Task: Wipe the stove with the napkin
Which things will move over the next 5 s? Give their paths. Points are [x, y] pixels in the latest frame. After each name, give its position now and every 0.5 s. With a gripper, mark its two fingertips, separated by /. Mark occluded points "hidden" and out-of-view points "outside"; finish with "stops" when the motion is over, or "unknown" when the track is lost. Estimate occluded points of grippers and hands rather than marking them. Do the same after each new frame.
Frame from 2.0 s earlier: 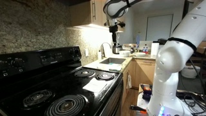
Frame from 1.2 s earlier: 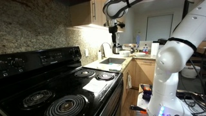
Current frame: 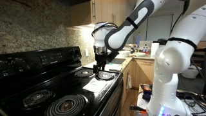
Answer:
white paper napkin: [95, 86] [95, 86] [95, 86] [95, 86] [95, 86] [91, 85] [87, 83] [83, 81] [80, 80] [81, 81] [83, 83]
gripper: [103, 71]/[97, 77] [103, 74]/[97, 80] [100, 77]/[94, 83] [96, 84]/[91, 89] [93, 86]/[91, 89] [89, 86]/[88, 87] [83, 86]/[83, 87] [78, 81]/[77, 81] [78, 79]/[78, 79] [79, 80]/[79, 81] [83, 83]/[82, 84]

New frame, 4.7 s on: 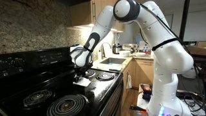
white paper napkin: [82, 82] [84, 85] [76, 87] [69, 89] [66, 88] [66, 88] [66, 88] [66, 88] [65, 88] [62, 89] [61, 90]
gripper: [81, 81]/[81, 82] [82, 86]/[81, 87] [75, 88]/[74, 89] [62, 92]/[61, 92] [62, 82]/[59, 84] [68, 81]/[61, 86] [79, 82]/[71, 88] [75, 81]/[67, 87] [71, 85]/[65, 90] [66, 86]/[63, 88] [62, 89]/[62, 90]

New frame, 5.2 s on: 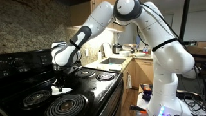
white paper napkin: [60, 90] [57, 95] [50, 100] [42, 104] [33, 106] [24, 108] [18, 105] [14, 98] [25, 92] [40, 86] [53, 83]
gripper: [62, 90]/[61, 91] [55, 96]/[54, 97] [50, 102]/[49, 103] [38, 109]/[37, 110] [28, 114]/[27, 115] [21, 110]/[20, 111] [17, 104]/[16, 105] [24, 94]/[24, 95] [33, 89]/[32, 90] [46, 84]/[46, 85] [58, 81]/[57, 81]

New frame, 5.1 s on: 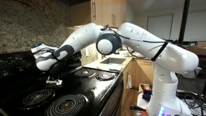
white paper napkin: [54, 82] [58, 84] [61, 86] [64, 87] [64, 87] [64, 87] [64, 87] [59, 88] [52, 89] [48, 88] [48, 86]
gripper: [59, 81]/[58, 81] [64, 82]/[63, 83] [65, 85]/[64, 86] [65, 86]/[65, 86] [66, 86]/[66, 87] [67, 87]/[66, 87] [66, 87]/[66, 87] [60, 87]/[59, 88] [53, 88]/[52, 88] [49, 87]/[48, 88] [50, 85]/[50, 86]

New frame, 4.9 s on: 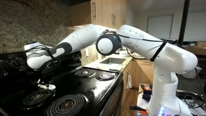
white paper napkin: [47, 87] [53, 82] [63, 77] [69, 75] [70, 76] [68, 80] [61, 85] [55, 90] [58, 90] [67, 86] [75, 82]
gripper: [50, 86]/[49, 87] [57, 81]/[56, 82] [66, 77]/[66, 77] [72, 74]/[72, 75] [73, 75]/[72, 76] [71, 80]/[70, 80] [63, 85]/[62, 86] [56, 89]/[55, 90] [59, 89]/[58, 90] [70, 86]/[69, 87] [80, 81]/[79, 82]

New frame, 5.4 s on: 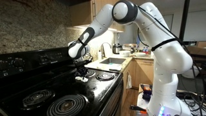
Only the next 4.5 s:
white paper napkin: [82, 79] [81, 85] [79, 90] [76, 91] [79, 85] [88, 79] [93, 75] [96, 72] [95, 70] [89, 68]
gripper: [85, 79]/[84, 80] [86, 83]/[85, 83] [79, 89]/[79, 90] [76, 91]/[75, 91] [82, 86]/[81, 86] [90, 79]/[90, 80] [97, 75]/[97, 75] [101, 72]/[101, 72] [98, 70]/[98, 70] [91, 69]/[91, 69]

